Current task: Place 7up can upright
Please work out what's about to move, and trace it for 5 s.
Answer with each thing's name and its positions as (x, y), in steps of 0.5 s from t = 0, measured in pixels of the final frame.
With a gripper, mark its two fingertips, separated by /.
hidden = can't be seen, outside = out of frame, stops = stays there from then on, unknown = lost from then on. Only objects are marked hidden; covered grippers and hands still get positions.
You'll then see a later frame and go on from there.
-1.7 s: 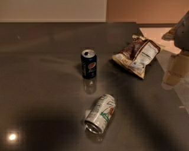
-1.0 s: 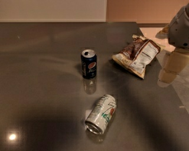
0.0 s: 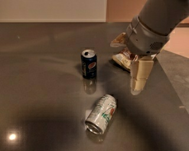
white and green 7up can: (101, 114) (101, 114) (101, 114) (101, 114) (101, 114) (101, 114) (100, 114) (99, 109) (97, 96) (95, 86) (96, 81)
robot gripper: (111, 45)/(135, 93) (101, 58)/(134, 101) (90, 71)/(133, 109) (83, 84)/(133, 117) (82, 94)/(133, 122) (84, 98)/(126, 120) (89, 102)/(119, 117) (92, 100)/(114, 110) (89, 88)/(111, 97) (85, 78)/(108, 86) (84, 74)/(107, 81)

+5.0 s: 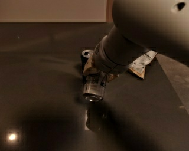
white and green 7up can: (96, 81) (97, 79) (99, 77) (100, 76) (100, 75) (100, 75) (100, 75) (100, 76) (99, 77) (99, 78) (100, 79)
robot gripper: (84, 74)/(107, 81) (85, 73)/(106, 77) (86, 72)/(105, 74) (86, 70)/(103, 70) (86, 70)/(100, 67) (85, 70)/(100, 67) (85, 71)/(99, 66) (85, 72)/(98, 66) (85, 74)/(97, 65) (85, 76)/(97, 66) (86, 78)/(97, 67)

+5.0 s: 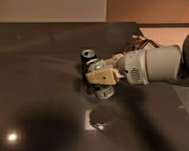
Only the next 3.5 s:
white and green 7up can: (100, 79) (100, 81) (101, 86) (102, 92) (104, 98) (104, 101) (104, 99) (104, 98)
robot gripper: (86, 78)/(97, 67) (87, 81)/(97, 68) (90, 86)/(99, 73) (92, 93)/(101, 79) (94, 100)/(102, 85) (95, 105)/(102, 88) (95, 104)/(102, 87) (95, 103)/(102, 85)

